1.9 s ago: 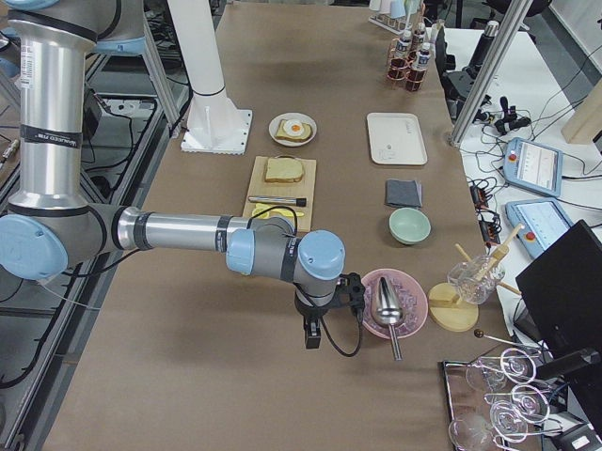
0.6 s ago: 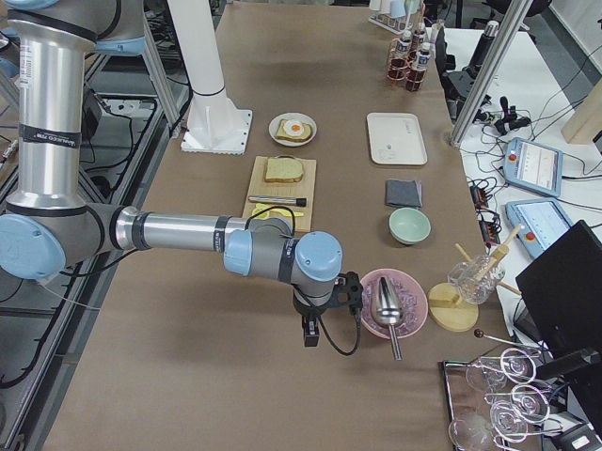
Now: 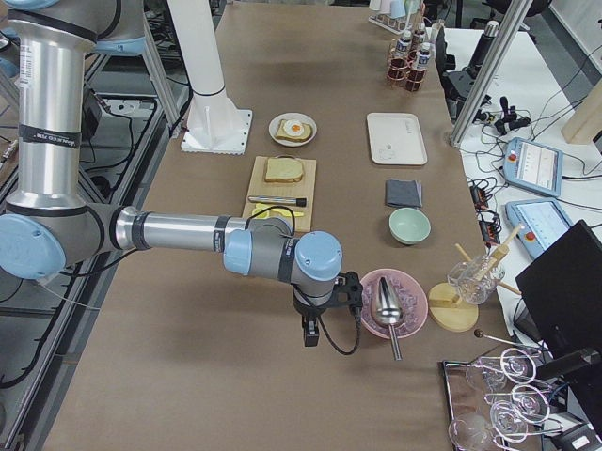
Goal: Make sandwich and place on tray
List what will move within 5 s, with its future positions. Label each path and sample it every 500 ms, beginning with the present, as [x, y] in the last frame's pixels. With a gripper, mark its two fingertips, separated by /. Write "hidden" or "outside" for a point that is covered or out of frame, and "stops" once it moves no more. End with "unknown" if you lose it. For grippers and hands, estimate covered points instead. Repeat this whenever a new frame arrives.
robot's left gripper: outside outside/[322, 0] outside/[325, 0] outside/[333, 1] outside [361, 9]/[352, 15] [353, 29]/[346, 34] [337, 50]/[331, 52] [322, 75]/[317, 77] [309, 93]/[305, 96] [308, 95]/[304, 98]
robot's right gripper: [306, 303]/[308, 338] [306, 303]/[308, 338] [303, 304]/[305, 339] [307, 302]/[310, 337] [328, 291]/[339, 324] [336, 269]/[346, 299] [336, 221]/[339, 248] [319, 183]/[319, 207] [304, 163]/[302, 185] [292, 159]/[289, 181] [282, 165]/[280, 186]

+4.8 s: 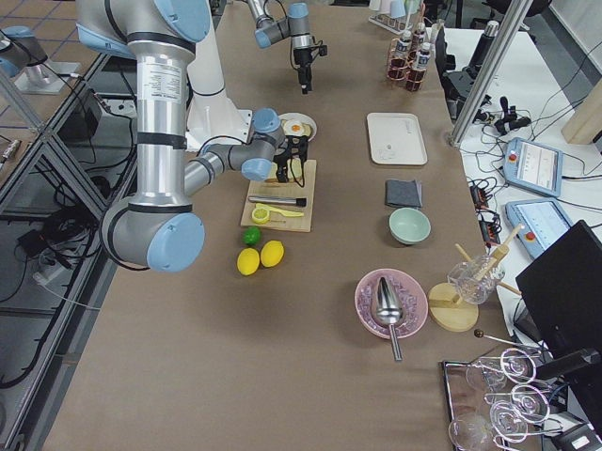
plain bread slice: [284, 170] [284, 170] [284, 170] [284, 170] [284, 170] [287, 159] [292, 146] [295, 133] [296, 121] stops
robot's right gripper: [285, 162]/[284, 183] [279, 167]/[278, 187] [276, 173]/[275, 185] [272, 173]/[272, 185] [272, 177]/[272, 181] [276, 169]/[276, 171] [279, 154]/[279, 155] [285, 133]/[285, 134] [284, 122]/[284, 123] [279, 124]/[279, 125] [280, 126]/[279, 127]

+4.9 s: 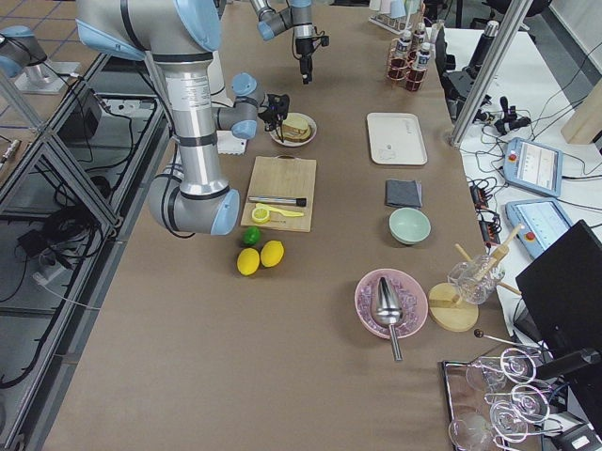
robot's left gripper: [309, 85]/[305, 87] [309, 85]/[305, 87] [308, 86]/[305, 88] [303, 90]/[300, 93] [301, 97]/[298, 100] [295, 104]/[292, 108] [295, 109]/[293, 112] [297, 116]/[295, 118] [297, 118]/[296, 120] [297, 119]/[297, 119] [306, 113]/[306, 113]
robot's right gripper: [279, 125]/[279, 126] [285, 122]/[284, 132] [307, 128]/[304, 149] [331, 169]/[331, 190] [337, 229]/[344, 254] [322, 288]/[332, 321] [316, 298]/[326, 332] stops

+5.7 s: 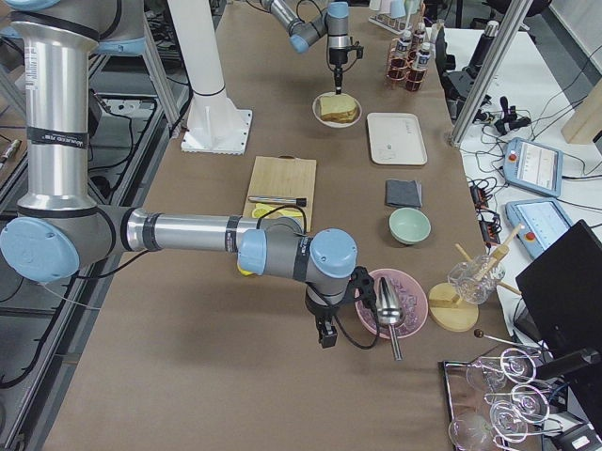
plain bread slice: [338, 105] [365, 112] [393, 119] [401, 124] [397, 126] stops
small white plate: [337, 110] [365, 117] [393, 123] [403, 128] [400, 132] stops
bread slice with fried egg: [339, 112] [366, 118] [394, 125] [403, 130] [399, 133] stops
robot's left gripper: [349, 98]/[349, 98] [384, 105]/[384, 105] [399, 112]/[399, 112] [400, 108]/[400, 111] [389, 92]/[387, 99] [366, 71]/[364, 77] [344, 43]/[341, 50] [342, 8]/[337, 15] outside outside outside
robot's right gripper: [313, 306]/[323, 340] [314, 306]/[323, 340] [315, 305]/[324, 340] [317, 306]/[326, 340] [318, 305]/[327, 339] [320, 303]/[330, 337] [320, 305]/[330, 339] [318, 306]/[328, 340] [316, 307]/[326, 341] [308, 312]/[317, 347] [305, 313]/[312, 348]

